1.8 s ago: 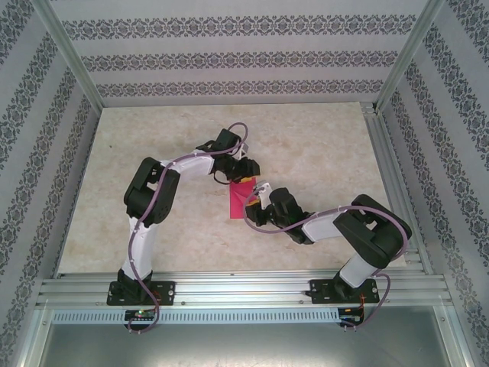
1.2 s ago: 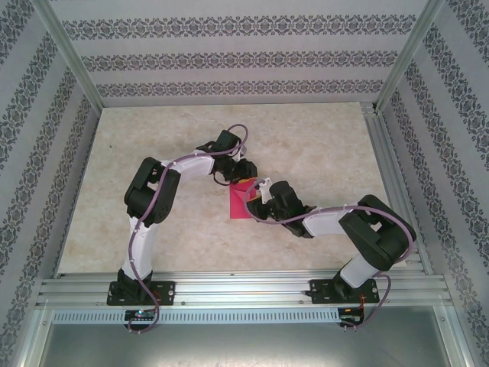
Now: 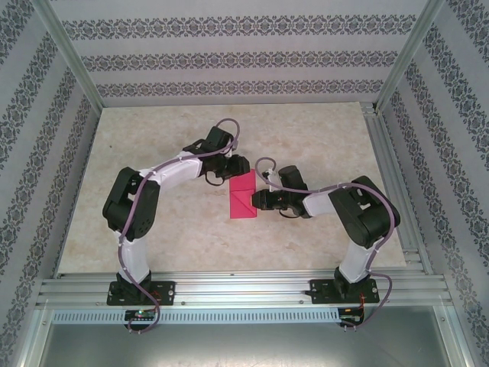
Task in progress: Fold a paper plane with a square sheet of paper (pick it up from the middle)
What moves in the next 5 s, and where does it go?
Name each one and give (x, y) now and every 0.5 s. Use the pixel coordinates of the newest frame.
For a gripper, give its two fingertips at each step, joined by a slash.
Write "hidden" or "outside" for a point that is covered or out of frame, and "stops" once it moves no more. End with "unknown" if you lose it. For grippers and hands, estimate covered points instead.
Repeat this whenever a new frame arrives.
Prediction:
robot's left gripper: (239, 174)/(248, 171) (234, 182)/(240, 180) (235, 188)/(240, 186) (238, 192)/(243, 189) (239, 195)/(243, 192) stops
robot's right gripper: (249, 202)/(250, 202) (250, 200)/(251, 200) (249, 201)/(250, 201) (249, 201)/(250, 201) (249, 201)/(250, 201) (249, 201)/(250, 201) (251, 192)/(254, 192) (248, 206)/(249, 206) (250, 211)/(251, 211) (250, 213)/(251, 213) (253, 217)/(254, 217)

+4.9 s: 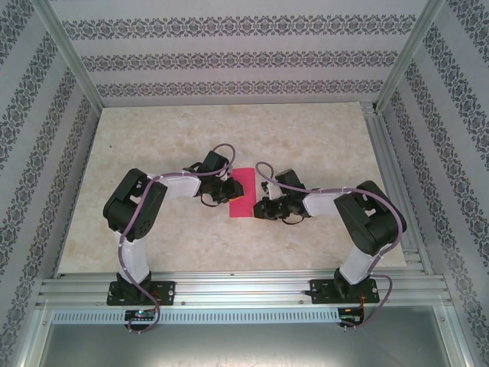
robot's right gripper: (252, 215)/(253, 215) (252, 214)/(254, 214) (248, 211)/(250, 211) (249, 212)/(250, 213) (248, 212)/(250, 212) (249, 212)/(250, 213) (248, 212)/(250, 212) (248, 210)/(249, 210) (241, 204)/(243, 205) (245, 210)/(246, 210) (250, 214)/(252, 214)

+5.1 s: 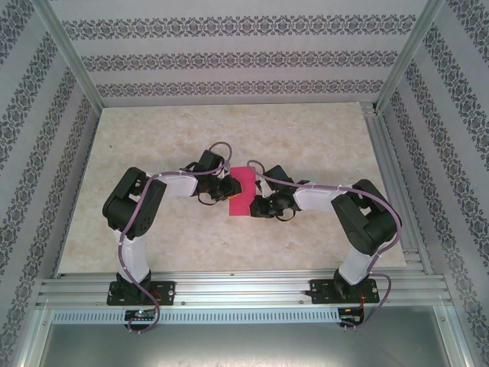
robot's left gripper: (236, 194)/(240, 192) (238, 188)/(244, 184) (246, 197)/(250, 194) (246, 204)/(250, 201) (247, 202)/(251, 198) (243, 196)/(249, 193) (240, 194)/(246, 191) (236, 190)/(241, 187) (235, 187)/(241, 184) (235, 169)/(242, 166) (228, 177)/(235, 173)
robot's right gripper: (251, 214)/(253, 214) (252, 215)/(254, 215) (252, 214)/(254, 215) (252, 214)/(254, 215) (252, 214)/(254, 215) (252, 214)/(254, 215) (252, 214)/(254, 215) (252, 214)/(254, 215) (253, 212)/(257, 213) (251, 191)/(257, 192) (242, 186)/(251, 189)

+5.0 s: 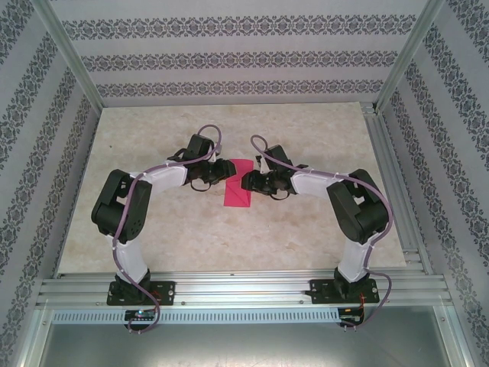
red folded paper: (239, 183) (239, 183) (239, 183) (239, 183) (239, 183) (239, 183) (238, 182) (241, 181) (252, 182) (253, 195) (252, 199)
robot's left gripper: (228, 177)/(235, 173) (228, 178)/(235, 175) (230, 183)/(236, 179) (232, 188)/(237, 185) (232, 187)/(237, 184) (232, 186)/(238, 183) (232, 187)/(238, 183) (231, 182)/(237, 178) (205, 159)/(213, 154) (172, 172)/(181, 163) (174, 173)/(182, 165)
robot's right gripper: (242, 186)/(251, 189) (240, 188)/(247, 190) (241, 190)/(251, 192) (241, 190)/(251, 192) (241, 190)/(251, 192) (242, 190)/(250, 192) (240, 189)/(245, 191) (246, 190)/(247, 190) (272, 171)/(272, 171) (258, 200)/(260, 197) (240, 219)/(250, 212)

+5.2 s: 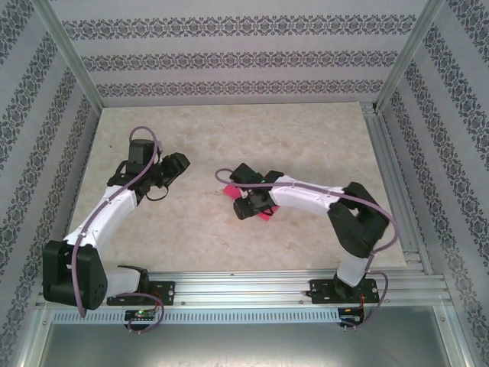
robot's left gripper: (179, 173)/(188, 164) (233, 186)/(240, 182) (237, 188)/(244, 185) (237, 189)/(244, 185) (244, 191)/(255, 185) (253, 189)/(264, 180) (259, 193)/(270, 185) (260, 193)/(267, 188) (260, 196)/(262, 195) (257, 196)/(258, 196) (254, 196)/(255, 196)
robot's right gripper: (241, 214)/(252, 209) (271, 201)/(281, 206) (271, 201)/(281, 207) (264, 192)/(272, 198) (264, 194)/(272, 200) (258, 200)/(266, 202) (258, 203)/(265, 202) (255, 205)/(262, 204) (255, 204)/(262, 203) (259, 203)/(267, 204) (260, 201)/(263, 203)

